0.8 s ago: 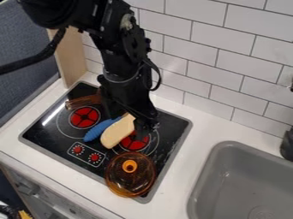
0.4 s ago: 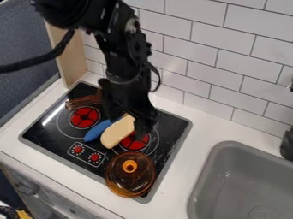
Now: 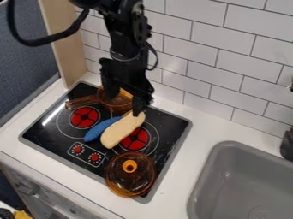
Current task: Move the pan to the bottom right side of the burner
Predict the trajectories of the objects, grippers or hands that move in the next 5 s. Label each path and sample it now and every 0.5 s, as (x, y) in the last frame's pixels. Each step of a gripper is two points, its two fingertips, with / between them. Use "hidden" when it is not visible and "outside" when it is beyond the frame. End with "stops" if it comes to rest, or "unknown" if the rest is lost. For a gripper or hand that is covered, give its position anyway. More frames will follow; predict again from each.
amber transparent pan: (112, 97) (112, 97) (112, 97) (112, 97) (112, 97) (115, 98) (102, 92) (77, 99) (56, 114) (52, 121) (49, 123)
black robot gripper: (110, 100)/(136, 116) (101, 87)/(127, 99) (94, 82)/(120, 91) (92, 85)/(117, 94) (90, 92)/(110, 99) (97, 97)/(106, 100) (86, 92)/(92, 94) (61, 99)/(67, 101) (40, 116)/(45, 117) (33, 120)/(44, 121) (26, 116)/(47, 118)

